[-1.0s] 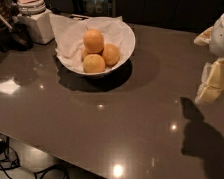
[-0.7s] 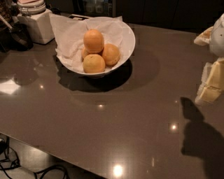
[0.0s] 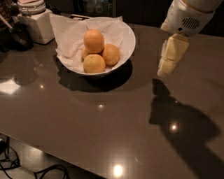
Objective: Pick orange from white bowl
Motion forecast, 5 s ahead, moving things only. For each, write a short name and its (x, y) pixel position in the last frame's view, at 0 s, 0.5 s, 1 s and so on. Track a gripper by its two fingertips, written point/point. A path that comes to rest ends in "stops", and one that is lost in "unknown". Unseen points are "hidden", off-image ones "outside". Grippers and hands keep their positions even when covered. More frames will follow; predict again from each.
robot gripper: (162, 75)/(163, 28) (154, 70)/(157, 23) (142, 64)/(145, 19) (127, 57)/(131, 17) (113, 51)/(117, 14) (104, 47)/(109, 14) (96, 44)/(101, 14) (94, 47)/(98, 19) (92, 51)/(97, 24) (91, 52)/(95, 36) (89, 51)/(94, 37)

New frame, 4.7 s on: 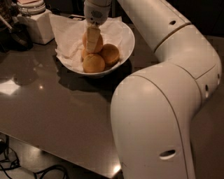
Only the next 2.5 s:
orange: (93, 42) (92, 42) (97, 37) (102, 33) (99, 34) (97, 35)
robot gripper: (90, 51)/(94, 37) (89, 51)/(93, 37) (95, 48)/(99, 32) (99, 44)/(103, 28) (96, 46)/(100, 28) (94, 47)/(98, 29)

